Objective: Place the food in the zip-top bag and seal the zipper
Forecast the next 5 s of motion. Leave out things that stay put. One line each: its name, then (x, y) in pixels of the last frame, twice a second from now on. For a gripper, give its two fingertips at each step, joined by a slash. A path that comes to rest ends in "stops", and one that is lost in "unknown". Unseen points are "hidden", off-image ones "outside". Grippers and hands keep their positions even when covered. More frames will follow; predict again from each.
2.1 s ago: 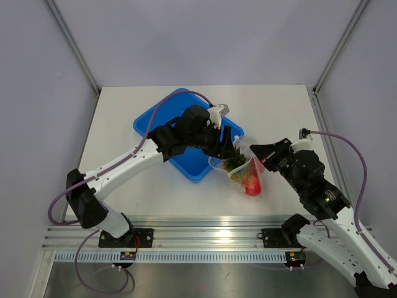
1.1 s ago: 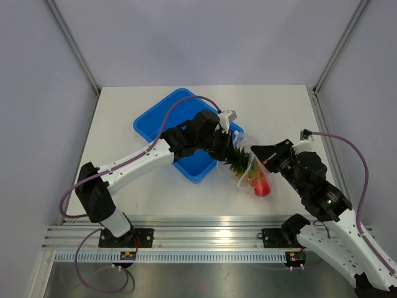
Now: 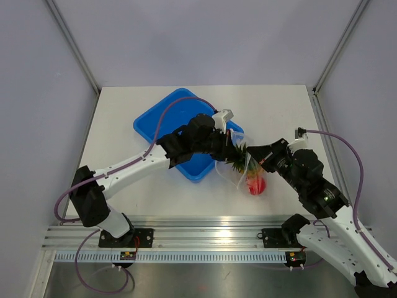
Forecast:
clear zip-top bag: (242, 165) (240, 166) (249, 174) (249, 176) (248, 178) (246, 178) (248, 179) (248, 180) (249, 178) (246, 175) (245, 173)
toy pineapple: (247, 163) (244, 163) (248, 170) (245, 173) (243, 177) (242, 177) (245, 178) (244, 178) (245, 178) (244, 177) (243, 174)
red toy tomato: (256, 186) (256, 181) (259, 186) (260, 189) (260, 193) (258, 198) (263, 201) (260, 201) (261, 201) (252, 201) (247, 199)
robot's left gripper: (240, 157)/(240, 157) (239, 158)/(239, 158) (242, 166)/(242, 166) (233, 165)/(243, 172) (226, 159)/(245, 173) (219, 161)/(230, 167) (211, 167)/(219, 169) (219, 169)/(225, 171) (226, 174)/(226, 174) (230, 171)/(230, 171) (233, 167)/(233, 167)
robot's right gripper: (248, 148)/(248, 148) (246, 152)/(246, 152) (248, 156)/(248, 156) (249, 156)/(249, 156) (251, 158)/(251, 158) (255, 156)/(255, 156) (260, 160)/(260, 160) (260, 160)/(260, 160) (260, 162)/(260, 162) (261, 157)/(266, 159) (265, 139)/(276, 143)

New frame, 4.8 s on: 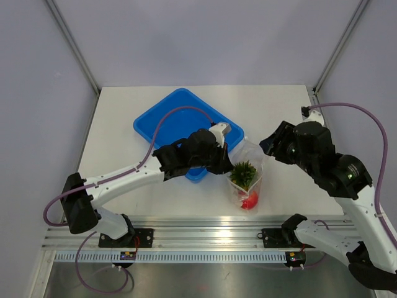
red toy tomato: (249, 200) (243, 197) (242, 197) (242, 197) (242, 197) (242, 197) (242, 197) (235, 197) (228, 196) (224, 195) (220, 191)
robot's left gripper: (233, 168)/(233, 168) (232, 162)/(232, 162) (233, 163)/(233, 163) (234, 163)/(234, 163) (234, 163)/(234, 163) (234, 163)/(234, 163) (235, 162)/(235, 162) (236, 161)/(236, 161) stops
robot's right gripper: (262, 143)/(273, 147) (261, 143)/(271, 144) (239, 155)/(250, 155) (237, 162)/(251, 160) (239, 162)/(250, 160) (239, 166)/(252, 162) (240, 165)/(251, 160) (244, 174)/(244, 174) (245, 172)/(245, 171) (258, 154)/(272, 154) (268, 161)/(286, 165)

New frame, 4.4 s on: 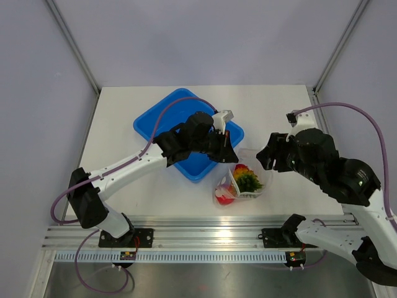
clear zip-top bag: (243, 178) (241, 178) (238, 179) (236, 179) (236, 178) (237, 177) (243, 172) (248, 166) (252, 166) (250, 176) (250, 178)
toy pineapple: (246, 179) (245, 180) (243, 181) (242, 182) (240, 182) (241, 181) (245, 177) (248, 170) (252, 169) (256, 177) (255, 178)
red toy tomato: (225, 195) (220, 192) (216, 188) (212, 185) (212, 184) (215, 185) (229, 193) (238, 187) (241, 183) (234, 185) (234, 185)
dark red toy apple: (241, 171) (240, 171) (238, 170) (236, 170) (236, 170) (238, 169) (249, 171) (253, 163) (257, 159) (258, 165) hidden
robot's left gripper: (238, 160)/(238, 160) (239, 161)/(239, 161) (239, 161)/(239, 161) (238, 161)/(238, 161) (238, 160)/(238, 160) (238, 160)/(238, 160) (239, 159)/(239, 159) (241, 160)/(241, 160) (248, 158)/(248, 158) (248, 165)/(248, 165) (248, 164)/(248, 164)
robot's right gripper: (257, 154)/(271, 153) (267, 159)/(285, 164) (266, 167)/(280, 171) (262, 181)/(273, 184) (261, 182)/(273, 185) (262, 190)/(268, 191) (261, 172)/(261, 172) (255, 161)/(255, 161) (268, 167)/(268, 167) (262, 162)/(271, 163) (251, 177)/(265, 174)

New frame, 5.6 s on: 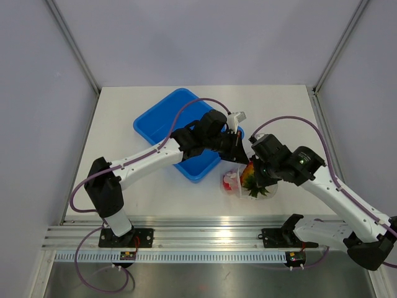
clear zip-top bag: (249, 179) (245, 179) (242, 179) (241, 179) (241, 179) (241, 179) (243, 176) (252, 169) (245, 172) (252, 173) (255, 174)
toy pineapple: (254, 179) (251, 178) (248, 178) (247, 178) (247, 179) (248, 179) (250, 175) (262, 164) (257, 172) (260, 173) (262, 173)
red toy tomato: (231, 182) (228, 183) (221, 177) (220, 176) (220, 176) (220, 176) (222, 175) (233, 175) (226, 175) (232, 181) (235, 184)
dark red toy apple: (254, 168) hidden hidden hidden hidden hidden hidden (259, 150) hidden hidden hidden
robot's left gripper: (249, 162)/(249, 162) (249, 162)/(249, 162) (249, 162)/(249, 162) (249, 162)/(249, 162) (250, 162)/(250, 162) (250, 162)/(250, 162) (250, 162)/(250, 162) (257, 160)/(257, 160) (260, 159)/(260, 159) stops
robot's right gripper: (257, 182)/(257, 182) (251, 167)/(251, 167) (244, 175)/(244, 175) (247, 174)/(258, 174) (249, 182)/(264, 182) (244, 184)/(255, 184) (255, 179)/(255, 179) (262, 169)/(262, 169) (256, 174)/(258, 174) (264, 170)/(278, 172) (277, 172)/(292, 182)

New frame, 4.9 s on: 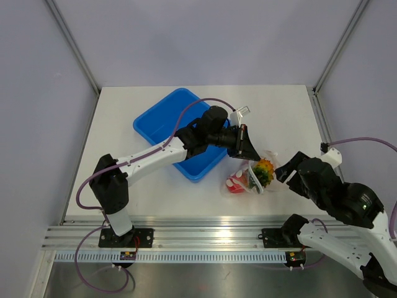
clear zip-top bag: (255, 174) (255, 174) (255, 174) (251, 173) (254, 170) (250, 175) (250, 178) (249, 180) (250, 181) (252, 181) (253, 177)
toy pineapple: (262, 173) (261, 173) (261, 173) (257, 171) (254, 171) (248, 175) (248, 179) stops
red toy tomato: (235, 184) (235, 184) (236, 186) (239, 190) (255, 194) (264, 197) (272, 195) (274, 194) (274, 194) (275, 194) (272, 191)
robot's left gripper: (260, 159)/(260, 159) (260, 159)/(260, 159) (258, 159)/(258, 159) (258, 160)/(258, 160) (248, 158)/(259, 159) (229, 138)/(243, 140) (227, 145)/(241, 150) (218, 147)/(229, 160) (226, 151)/(233, 167) (236, 148)/(243, 164) (251, 150)/(251, 150)
robot's right gripper: (277, 170)/(292, 179) (276, 181)/(289, 192) (280, 185)/(280, 185) (264, 166)/(264, 166) (265, 163)/(265, 163) (256, 166)/(256, 166) (255, 167)/(255, 167) (255, 170)/(255, 170) (253, 171)/(253, 171) (255, 172)/(255, 172) (251, 175)/(269, 174)

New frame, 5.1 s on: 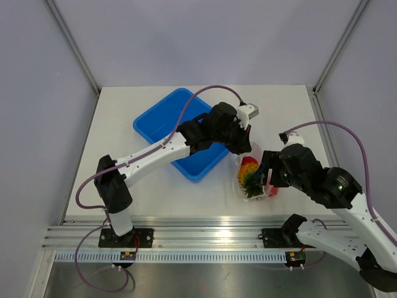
clear zip-top bag: (253, 174) (253, 173) (252, 173) (254, 172) (255, 168) (253, 165) (253, 165) (253, 165) (253, 165) stops
toy pineapple: (250, 179) (250, 178) (250, 178) (252, 176) (254, 172) (253, 169) (253, 169) (252, 169) (252, 169) (253, 169) (255, 170)
red toy tomato: (270, 188) (270, 187) (270, 186) (271, 183) (272, 176) (270, 172) (270, 171) (270, 171) (270, 171) (268, 170) (239, 172)
dark red toy apple: (249, 164) (249, 163) (249, 163) (248, 162) (246, 160) (244, 156) (244, 155) (244, 155) (243, 155) (243, 156) (241, 166)
robot's left gripper: (251, 150)/(251, 150) (250, 149)/(250, 149) (249, 149)/(249, 149) (250, 149)/(250, 149) (234, 144)/(246, 153) (210, 150)/(217, 169) (220, 146)/(223, 163) (227, 149)/(229, 162) (228, 153)/(229, 159) stops
robot's right gripper: (255, 174)/(273, 174) (264, 176)/(276, 177) (258, 172)/(268, 173) (265, 171)/(265, 171) (270, 162)/(270, 162) (266, 160)/(266, 160) (265, 160)/(265, 160) (265, 160)/(265, 160) (265, 160)/(265, 160) (265, 160)/(265, 160) (262, 154)/(269, 153)

